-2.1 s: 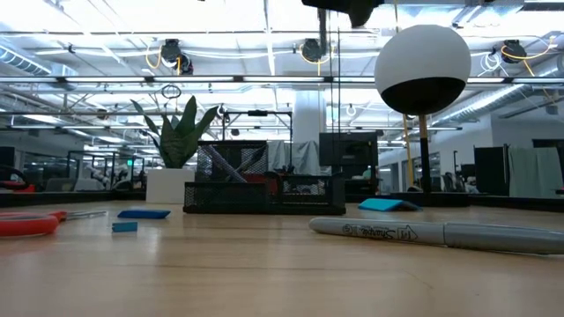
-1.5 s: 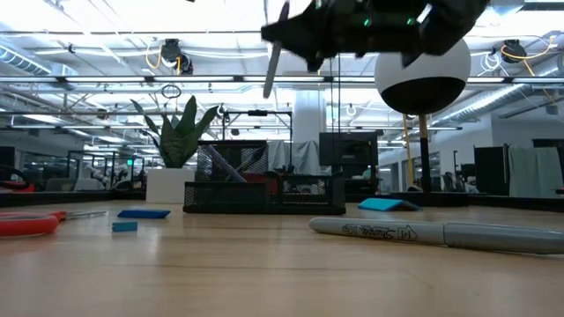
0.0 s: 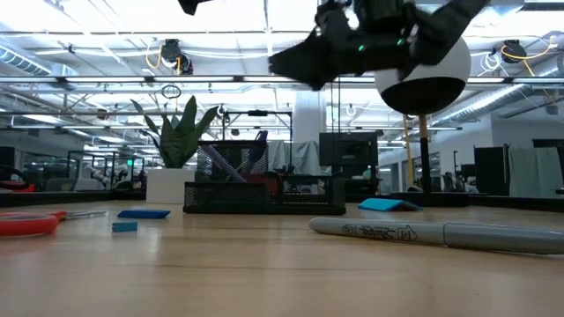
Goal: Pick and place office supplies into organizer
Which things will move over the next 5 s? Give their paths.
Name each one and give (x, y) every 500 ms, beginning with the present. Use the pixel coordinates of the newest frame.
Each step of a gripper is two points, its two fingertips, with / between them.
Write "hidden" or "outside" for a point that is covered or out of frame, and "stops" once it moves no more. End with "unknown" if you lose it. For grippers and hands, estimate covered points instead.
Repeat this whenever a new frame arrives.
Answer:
gray Sharpie marker: (439, 234) (439, 234) (439, 234) (439, 234) (439, 234) (439, 234) (454, 233) (452, 228) (437, 218) (462, 223) (464, 220)
robot's left gripper: outside (248, 18)/(243, 8) (277, 75)/(265, 69) (324, 126)/(309, 125) (334, 152)/(314, 151) (350, 190)/(330, 194) (342, 228)/(330, 235) (335, 231)/(332, 232) (316, 186)/(312, 187) (331, 84)/(331, 84) (304, 90)/(304, 89)
robot's right gripper: (273, 60)/(273, 68) (321, 28)/(318, 37) (327, 40)/(325, 47) (330, 45)/(328, 52) (333, 40)/(331, 47) (333, 40)/(331, 47) (333, 40)/(331, 47) (333, 40)/(331, 47) (336, 24)/(333, 33) outside outside

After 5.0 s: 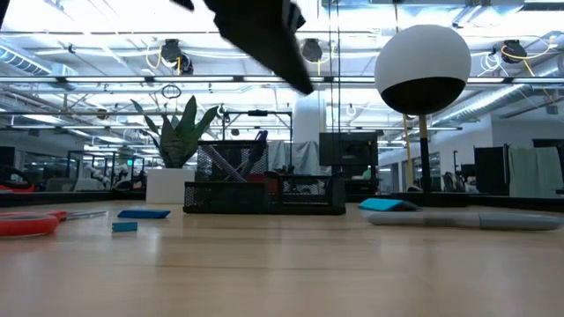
gray Sharpie marker: (464, 220) (441, 215) (421, 211) (408, 208) (403, 208) (403, 208) (400, 203) (386, 179) (343, 78) hidden hidden
robot's left gripper: (304, 90)/(304, 89) (274, 13)/(274, 12) outside outside outside outside outside outside outside outside outside
robot's right gripper: outside (386, 15)/(379, 26) (434, 100)/(425, 106) (442, 166)/(430, 163) (425, 171)/(413, 170) (444, 201)/(432, 199) (451, 211)/(449, 211) (432, 179)/(430, 179) (382, 103)/(380, 104) (323, 6)/(322, 8) (302, 18)/(301, 19)

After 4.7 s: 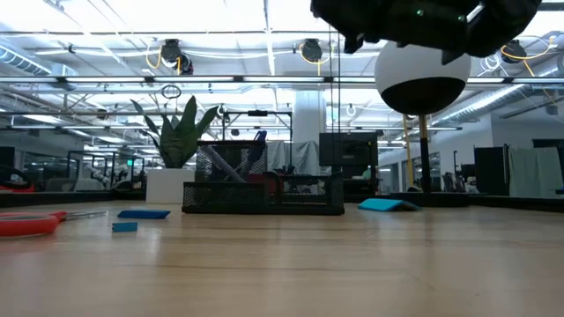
gray Sharpie marker: hidden hidden hidden hidden hidden (249, 4) (246, 4) (244, 3) (233, 2) hidden hidden
robot's right gripper: (314, 3)/(313, 5) (297, 12)/(296, 14) outside/(294, 0) (293, 2)/(293, 3) (260, 21)/(260, 22) (252, 19)/(252, 21) (250, 24)/(251, 26) (260, 20)/(261, 25) outside outside outside

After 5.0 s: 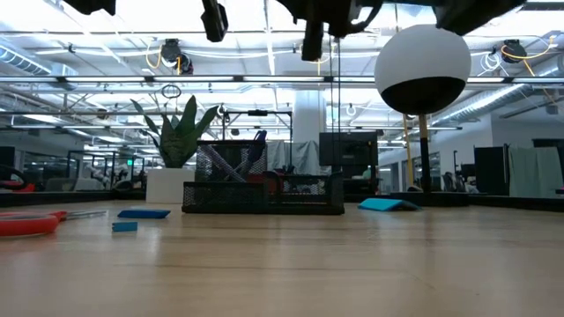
gray Sharpie marker: hidden hidden hidden hidden (297, 16) (284, 33) (285, 45) (286, 49) (285, 51) (282, 56) (276, 69)
robot's right gripper: outside outside outside outside outside (273, 8)/(273, 10) (280, 20)/(280, 23) (280, 27)/(280, 29) (282, 28)/(281, 30) (277, 30)/(276, 32) (276, 55)/(276, 57)

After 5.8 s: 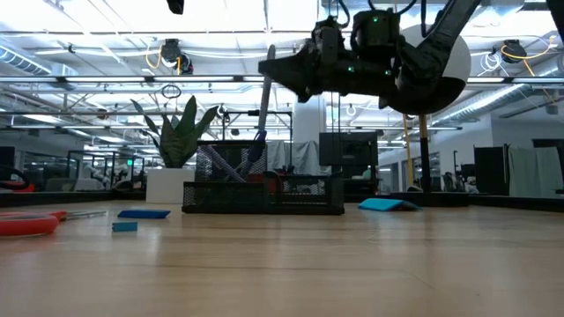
gray Sharpie marker: (266, 92) (264, 107) (264, 109) (260, 132) (260, 138) (260, 146) (259, 154) (258, 162) stops
robot's right gripper: (264, 66)/(264, 68) (261, 82)/(261, 83) (261, 85)/(261, 87) (257, 108)/(257, 109) (258, 119)/(258, 120) (256, 129)/(256, 130) (257, 133)/(258, 135) (257, 126)/(258, 131) (260, 86)/(260, 92) (293, 82)/(292, 80) (373, 144)/(368, 134)

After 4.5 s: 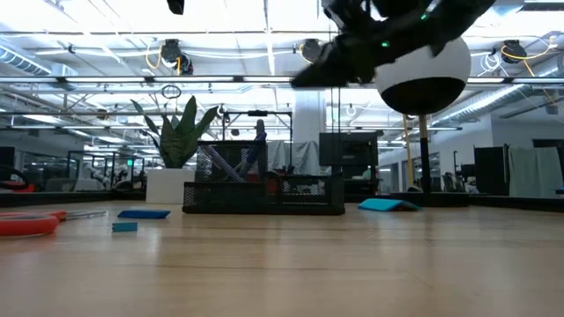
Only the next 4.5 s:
light blue sticky note pad: (389, 205) (389, 205) (389, 205) (389, 205) (385, 205) (384, 206) (378, 175) (368, 145) (340, 132) (316, 159)
robot's right gripper: (293, 82)/(292, 80) (373, 144)/(368, 134) (412, 186)/(404, 174) (407, 188)/(398, 176) (394, 202)/(387, 190) (397, 207)/(397, 207) (386, 169)/(386, 169) (373, 119)/(373, 119) (340, 108)/(340, 108) (313, 146)/(313, 146)

